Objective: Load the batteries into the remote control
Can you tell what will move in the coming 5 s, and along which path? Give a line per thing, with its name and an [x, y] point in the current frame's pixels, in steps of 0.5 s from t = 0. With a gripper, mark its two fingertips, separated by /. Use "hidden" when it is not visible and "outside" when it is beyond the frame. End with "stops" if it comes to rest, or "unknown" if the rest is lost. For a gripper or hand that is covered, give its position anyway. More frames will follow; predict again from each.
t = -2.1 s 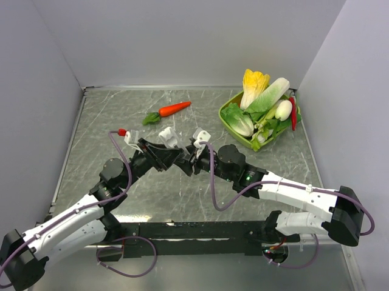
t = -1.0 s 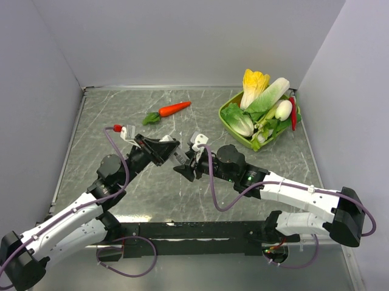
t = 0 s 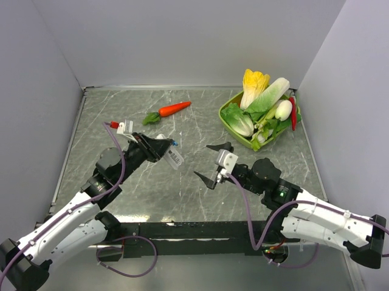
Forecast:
white remote control: [170, 152] [174, 154] [177, 156] [179, 157] stops
robot's left gripper: [169, 139]/[172, 139] [176, 142]/[179, 143] [178, 143]/[181, 144] [179, 145]/[181, 144] [178, 145]/[179, 144] [179, 148]/[181, 146] [180, 148]/[182, 146] stops
robot's right gripper: [194, 170]/[205, 146] [191, 173]/[199, 148] [186, 172]/[192, 147] [186, 171]/[192, 146] [189, 171]/[196, 146] [188, 169]/[193, 143] [188, 174]/[190, 148] [187, 174]/[188, 149] [185, 173]/[187, 147] [184, 172]/[185, 147] [181, 164]/[185, 141]

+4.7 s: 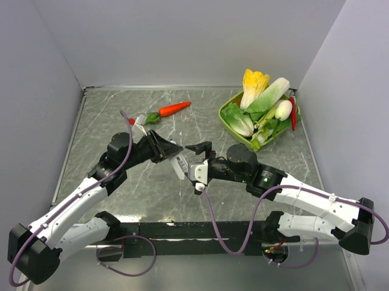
robot's right gripper: [184, 172]/[185, 147] [180, 160]/[185, 137] [187, 172]/[189, 147] [187, 173]/[189, 148] [184, 172]/[186, 146] [184, 172]/[185, 146] [187, 176]/[187, 151] [184, 169]/[186, 143] [184, 172]/[184, 147] stops

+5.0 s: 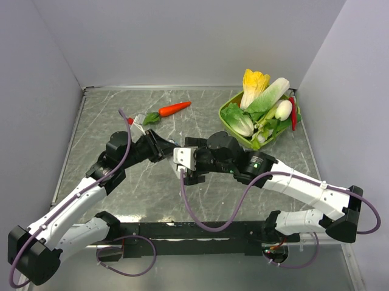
white remote control: [176, 159] [174, 156] [173, 150] [173, 158] [173, 165] stops
robot's left gripper: [179, 149]/[181, 147] [177, 144]/[179, 143] [174, 143]/[177, 141] [175, 154]/[178, 153] [174, 155]/[177, 153] [177, 152]/[179, 150] stops
robot's right gripper: [183, 172]/[184, 147] [183, 164]/[186, 141] [180, 161]/[182, 138] [176, 148]/[181, 126] [185, 163]/[191, 138] [186, 175]/[189, 151] [185, 175]/[189, 152] [184, 172]/[188, 149] [183, 172]/[187, 149] [182, 173]/[186, 149] [183, 175]/[186, 152]

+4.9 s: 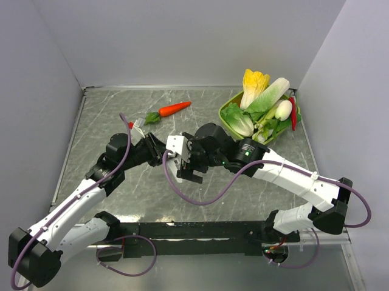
white remote control: [173, 164] [173, 164] [173, 164] [170, 157] [168, 152] [168, 162] [167, 172] [159, 171] [149, 167] [145, 166] [145, 167]
robot's left gripper: [177, 153]/[179, 151] [177, 155]/[179, 153] [176, 154]/[178, 152] [173, 147]/[174, 144] [170, 144]/[172, 141] [167, 146]/[169, 144] [169, 167]/[172, 165] [159, 162]/[163, 160] [147, 157]/[151, 156] [143, 157]/[147, 156] [144, 157]/[148, 156]
robot's right gripper: [183, 175]/[186, 152] [182, 177]/[185, 154] [182, 172]/[188, 149] [180, 162]/[186, 140] [178, 158]/[182, 136] [178, 156]/[181, 135] [179, 148]/[188, 127] [197, 162]/[211, 146] [188, 153]/[199, 144] [171, 140]/[175, 137] [169, 140]/[173, 137]

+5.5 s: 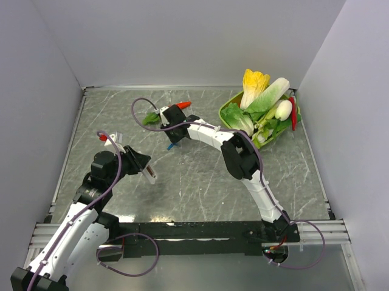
white remote control: [146, 168] [149, 167] [155, 166] [158, 166] [159, 166] [160, 167] [163, 167] [166, 167] [168, 165] stops
blue battery: [174, 142] hidden hidden hidden [209, 153] [210, 154] [209, 156] hidden [184, 155] [169, 160] [167, 159]
robot's left gripper: [145, 158]/[149, 157] [148, 157]/[151, 156] [154, 156]/[158, 155] [157, 155]/[160, 154] [158, 156]/[161, 155] [160, 157]/[162, 156] [163, 157]/[166, 156] [167, 156]/[168, 157] [169, 153]/[170, 153] stops
robot's right gripper: [172, 141]/[174, 140] [178, 141]/[178, 140] [203, 160]/[203, 160] [206, 167]/[211, 164] [200, 151]/[206, 146] [204, 155]/[210, 151] [207, 154]/[207, 154] [206, 144]/[206, 144] [183, 148]/[183, 148] [169, 159]/[169, 159] [167, 159]/[167, 159]

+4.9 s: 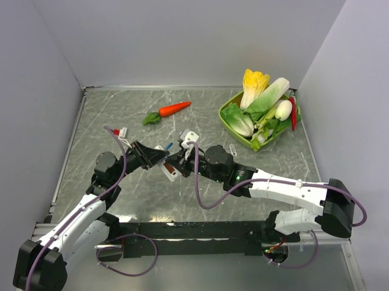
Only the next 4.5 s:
robot's left gripper: [167, 152]/[169, 152] [166, 151]/[167, 151] [165, 151]/[167, 151] [162, 152]/[165, 151] [161, 152]/[163, 151] [159, 155]/[162, 154] [159, 156]/[162, 155] [160, 157]/[163, 155] [161, 158]/[164, 156] [163, 159]/[165, 158]
robot's right gripper: [167, 158]/[167, 158] [166, 160]/[166, 160] [167, 161]/[167, 161] [165, 161]/[165, 161] [163, 163]/[165, 161] [162, 166]/[165, 164] [162, 168]/[166, 164] [164, 167]/[168, 163] [165, 169]/[169, 163] [166, 171]/[172, 160]

